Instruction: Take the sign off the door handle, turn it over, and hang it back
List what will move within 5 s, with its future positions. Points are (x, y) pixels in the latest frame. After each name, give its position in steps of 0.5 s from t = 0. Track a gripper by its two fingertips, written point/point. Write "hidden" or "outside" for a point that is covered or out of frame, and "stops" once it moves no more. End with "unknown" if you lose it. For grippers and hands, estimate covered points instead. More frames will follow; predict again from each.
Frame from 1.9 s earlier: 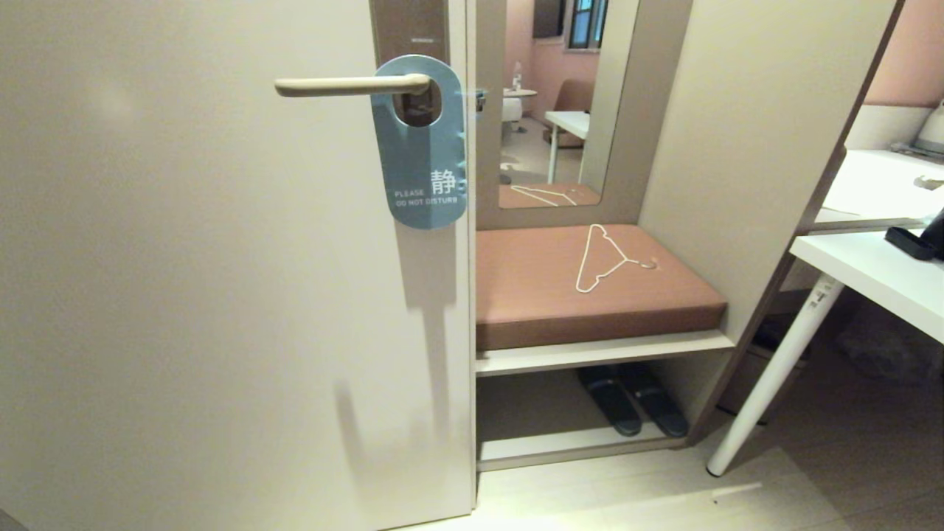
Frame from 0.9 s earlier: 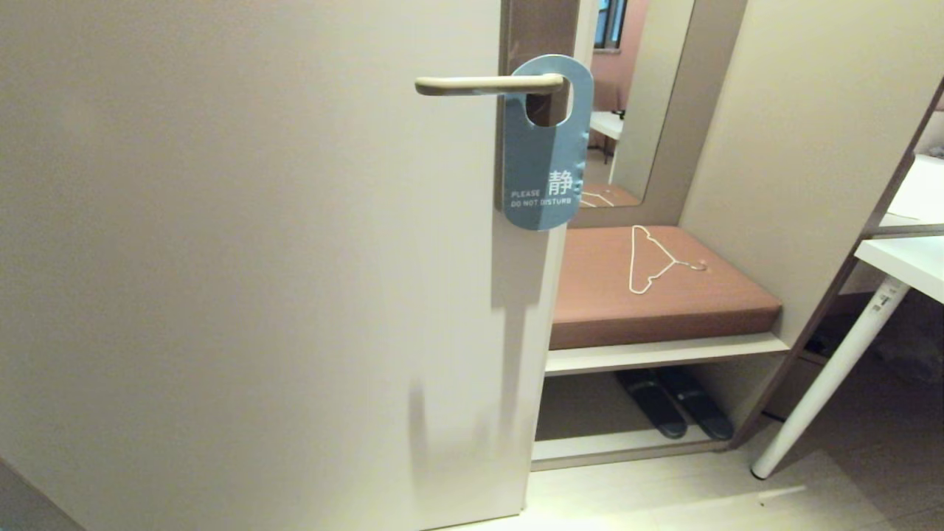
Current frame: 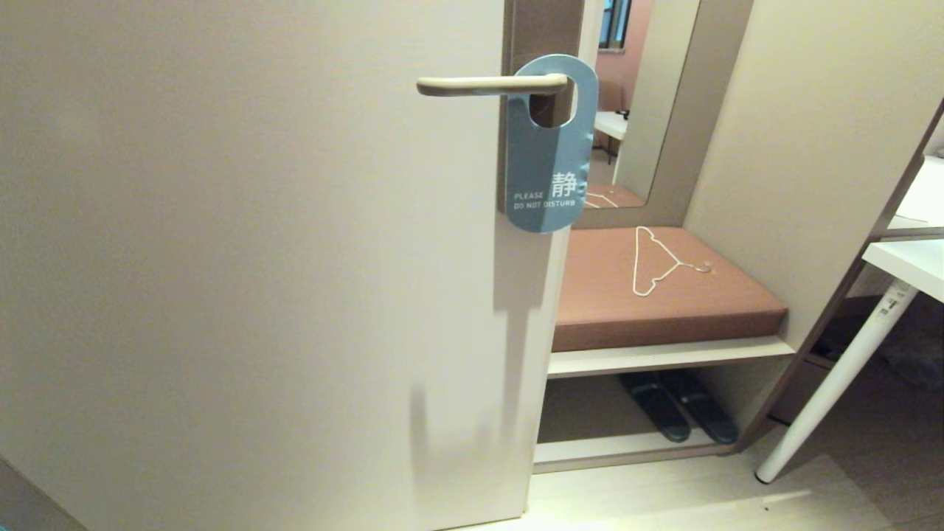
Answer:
robot's right gripper: outside outside outside outside outside outside (855, 168)/(857, 168) (763, 172)/(764, 171) (696, 168)/(697, 167) (666, 181)/(667, 181) (650, 196)/(654, 178)

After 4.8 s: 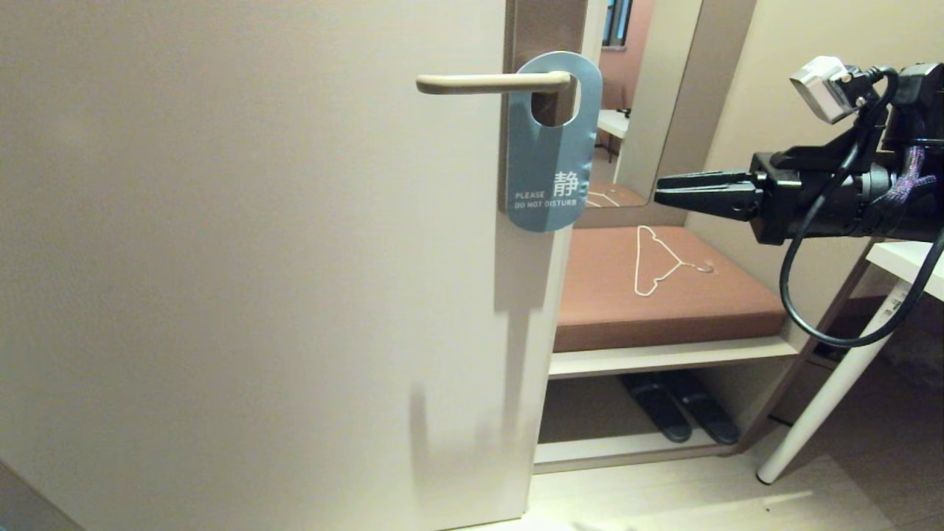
robot's right gripper: (657, 191)/(659, 179) (643, 199)/(647, 175) (612, 187)/(612, 158) (574, 200)/(576, 169) (554, 206)/(556, 173) (538, 211)/(539, 175) (524, 205)/(524, 166) (517, 208)/(518, 169) (526, 201)/(521, 160) (531, 204)/(525, 161) (525, 203)/(530, 168)

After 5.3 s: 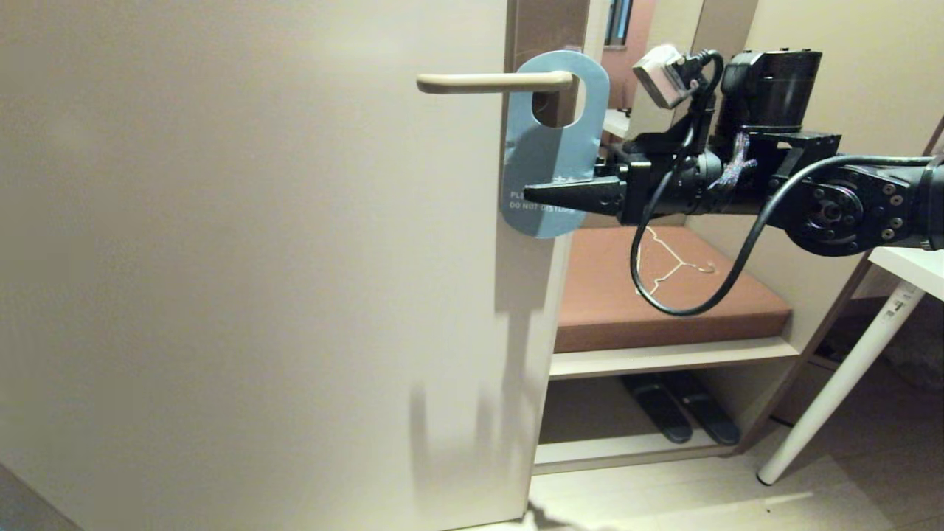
blue do-not-disturb sign: (555, 143) (555, 143) (553, 147) (556, 145) (543, 130) (526, 130) (508, 131) (485, 145) (460, 131) (442, 137) (436, 152)
robot's right gripper: (524, 188)/(531, 164) (524, 190)/(531, 168) (531, 175)/(531, 174) (535, 171)/(535, 170) (521, 156)/(522, 155) (510, 156)/(511, 155) (487, 155)/(488, 154) (466, 171)/(468, 171) (448, 156)/(450, 155) (426, 159)/(428, 158) (415, 179)/(418, 178)

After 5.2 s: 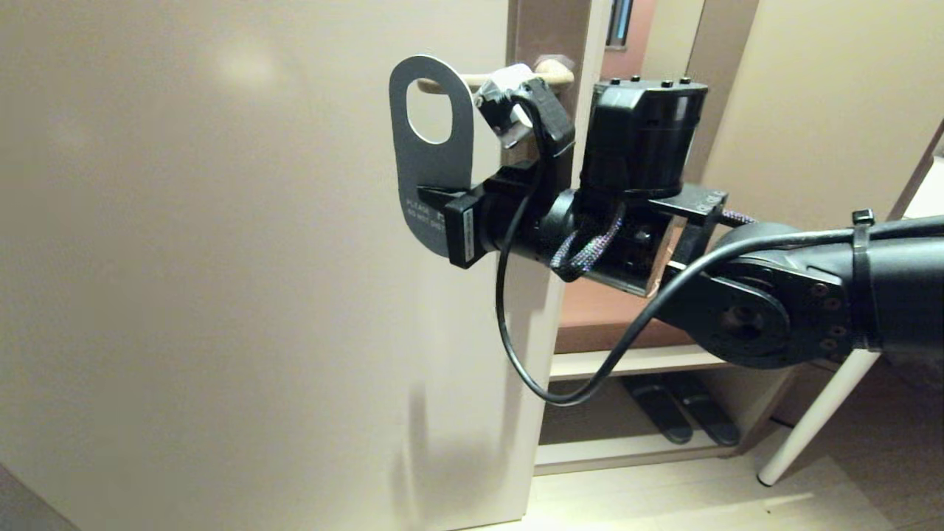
blue do-not-disturb sign: (434, 158) (553, 192) (673, 227) (891, 297) hidden (943, 465) (943, 508) (943, 525) stops
robot's right gripper: (418, 184)/(420, 183) (475, 206)/(477, 205) (621, 253)/(623, 252) (855, 308)/(858, 307) outside outside outside outside stops

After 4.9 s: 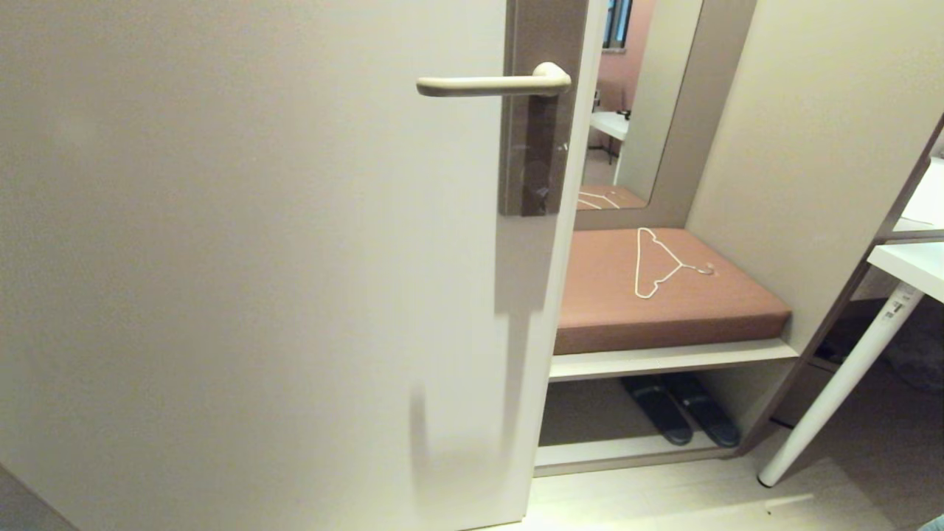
blue do-not-disturb sign: (943, 528) (943, 528) (943, 528) (943, 528) (943, 528) (943, 528) hidden hidden (943, 207) (891, 157) (845, 137)
robot's right gripper: outside outside outside outside outside outside outside outside outside (867, 200)/(867, 199) (811, 180)/(810, 179)

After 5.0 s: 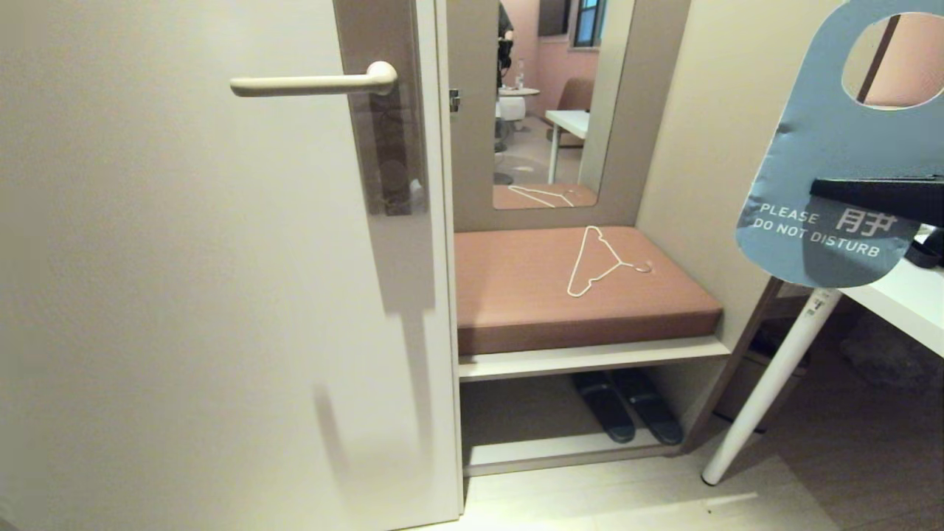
blue do-not-disturb sign: (845, 137) (822, 128) (787, 119) (743, 119) (712, 125) (696, 125) (675, 127) (646, 116) (609, 104) (577, 107) (568, 122)
robot's left gripper: outside outside/(1, 417) (159, 346)/(159, 347) (283, 329)/(284, 330) (317, 333)/(322, 344) (346, 267)/(366, 299) (384, 271)/(411, 319) (425, 258)/(468, 308) (465, 250)/(524, 298) (498, 254)/(571, 307) (509, 250)/(587, 305)
robot's right gripper: (811, 180)/(810, 179) (788, 176)/(787, 175) (744, 165)/(743, 164) (701, 162)/(699, 162) (665, 174)/(663, 173) (654, 173)/(651, 172) (632, 180)/(630, 179) (601, 150)/(598, 149) (557, 150)/(555, 150) (533, 139)/(530, 139) (519, 188)/(517, 187)

